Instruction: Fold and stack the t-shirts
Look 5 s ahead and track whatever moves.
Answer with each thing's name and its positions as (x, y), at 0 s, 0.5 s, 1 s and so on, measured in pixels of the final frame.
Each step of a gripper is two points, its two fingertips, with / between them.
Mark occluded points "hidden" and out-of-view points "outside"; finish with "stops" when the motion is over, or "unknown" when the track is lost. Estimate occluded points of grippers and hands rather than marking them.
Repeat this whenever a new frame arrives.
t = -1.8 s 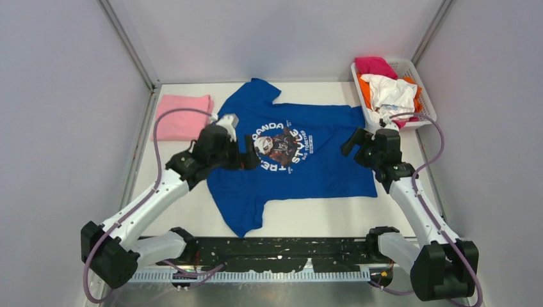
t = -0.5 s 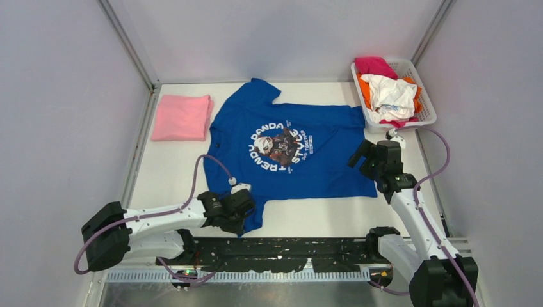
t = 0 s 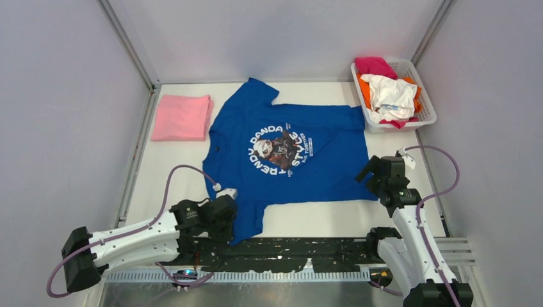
blue printed t-shirt: (281, 155) (280, 158) (280, 158) (281, 159) (283, 160) (283, 155) (283, 147) (284, 145) stops
robot's left gripper: (232, 237)/(233, 238) (234, 242)/(235, 242) (235, 241)/(236, 241) (234, 245)/(235, 245) (245, 239)/(246, 239) (250, 199)/(251, 199) (242, 161)/(243, 161) (242, 140)/(243, 140) (244, 121)/(247, 120) (227, 121)/(246, 115) (235, 158)/(253, 151)
robot's right gripper: (359, 176)/(379, 191) (357, 195)/(373, 213) (361, 195)/(364, 198) (370, 194)/(370, 195) (367, 197)/(368, 198) (363, 184)/(363, 185) (363, 164)/(364, 165) (366, 159)/(367, 160) (365, 158)/(367, 160) (358, 138)/(377, 154) (337, 149)/(357, 160)

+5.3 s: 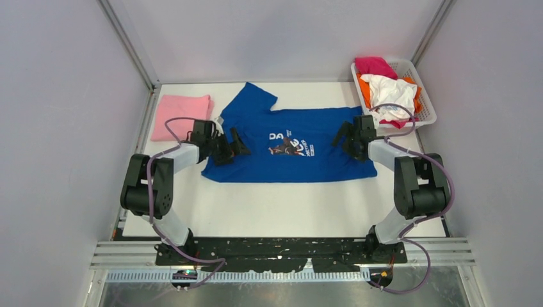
blue printed t-shirt: (286, 142) (288, 161) (290, 176) (290, 184) stops
robot's left gripper: (234, 161)/(250, 153) (236, 184)/(253, 178) (238, 202)/(255, 196) (235, 210)/(252, 204) (231, 211)/(249, 206) (232, 152)/(254, 146) (239, 100)/(258, 94) (241, 119)/(259, 112) (244, 126)/(262, 120) (252, 132)/(263, 130) (252, 129)/(253, 129)
robot's right gripper: (333, 144)/(353, 155) (338, 168)/(359, 179) (343, 184)/(363, 197) (347, 193)/(368, 206) (348, 189)/(370, 201) (349, 161)/(370, 173) stops

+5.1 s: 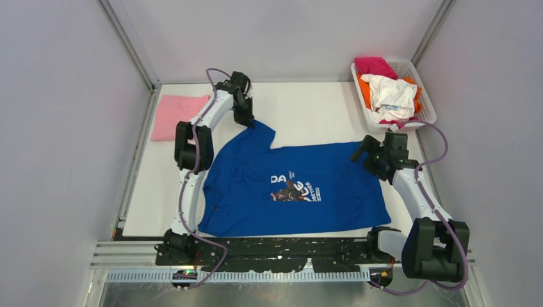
blue printed t-shirt: (288, 187) (288, 187) (288, 187) (288, 187) (288, 187) (288, 187) (289, 188) (292, 191) (294, 198) stops
robot's left gripper: (252, 127)/(253, 127) (253, 131)/(254, 131) (253, 127)/(254, 127) (252, 129)/(253, 129) (252, 131)/(252, 131) (251, 135)/(252, 135) (250, 137)/(251, 137) (248, 157)/(248, 157) (239, 175)/(240, 175) (231, 189)/(232, 189) (231, 210)/(239, 210)
robot's right gripper: (350, 158)/(370, 170) (354, 140)/(375, 151) (352, 132)/(372, 138) (352, 142)/(372, 146) (357, 146)/(365, 147) (357, 147)/(363, 149) (361, 149)/(361, 149) (360, 156)/(361, 156) (367, 165)/(368, 166) (371, 173)/(372, 174) (363, 188)/(376, 194)

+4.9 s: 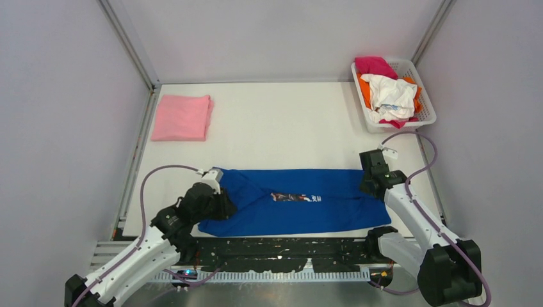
blue printed t-shirt: (294, 202) (294, 202) (294, 202) (294, 202) (294, 202) (294, 202) (294, 202) (294, 202) (294, 176) (292, 166) (287, 162)
robot's left gripper: (232, 207)/(237, 208) (230, 193)/(250, 195) (239, 194)/(262, 198) (246, 216)/(265, 228) (241, 223)/(260, 234) (233, 199)/(258, 202) (211, 211)/(236, 208) (242, 202)/(263, 197) (255, 150)/(272, 138) (295, 107)/(303, 91) (292, 98)/(298, 82)
robot's right gripper: (365, 188)/(374, 191) (361, 170)/(384, 182) (354, 169)/(378, 179) (354, 171)/(378, 180) (353, 172)/(378, 181) (351, 172)/(375, 180) (343, 174)/(366, 180) (326, 179)/(348, 182) (314, 174)/(334, 177) (287, 195)/(305, 192) (273, 185)/(290, 184)

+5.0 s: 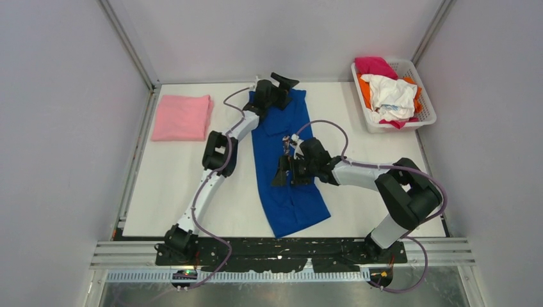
blue printed t-shirt: (287, 161) (287, 161) (287, 161) (287, 161) (287, 162) (287, 163) (286, 170) (283, 162) (283, 150) (282, 145) (282, 143)
robot's left gripper: (291, 97)/(297, 81) (295, 89)/(304, 73) (274, 178)/(293, 183) (261, 228)/(276, 231) (274, 231)/(277, 232) (273, 230)/(273, 230) (263, 243)/(264, 244) (266, 219)/(267, 219) (263, 177)/(264, 176) (259, 156)/(260, 156) (257, 149)/(258, 148)
robot's right gripper: (272, 185)/(289, 184) (281, 168)/(300, 166) (313, 189)/(335, 191) (315, 207)/(334, 209) (317, 213)/(331, 214) (323, 221)/(324, 222) (318, 231)/(319, 231) (311, 209)/(312, 209) (304, 166)/(305, 166) (302, 148)/(303, 148) (301, 142)/(302, 142)

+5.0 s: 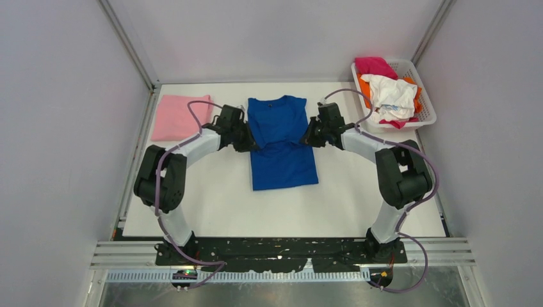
blue printed t-shirt: (282, 142) (282, 142) (282, 142) (282, 142) (282, 144) (281, 162) (281, 167) (282, 158) (282, 151) (282, 148) (282, 147)
robot's left gripper: (256, 148)/(258, 148) (235, 139)/(255, 131) (238, 191)/(259, 186) (251, 192)/(259, 189) (257, 188)/(258, 188) (252, 208)/(253, 208) (247, 215)/(248, 215) (247, 176)/(247, 176) (249, 142)/(250, 142) (254, 124)/(255, 124) (257, 122)/(258, 121)
robot's right gripper: (301, 142)/(302, 142) (301, 130)/(320, 136) (311, 171)/(330, 178) (307, 176)/(323, 182) (307, 179)/(313, 181) (308, 203)/(309, 203) (307, 218)/(308, 218) (309, 179)/(310, 179) (310, 149)/(311, 149) (310, 134)/(311, 135) (309, 130)/(310, 130)

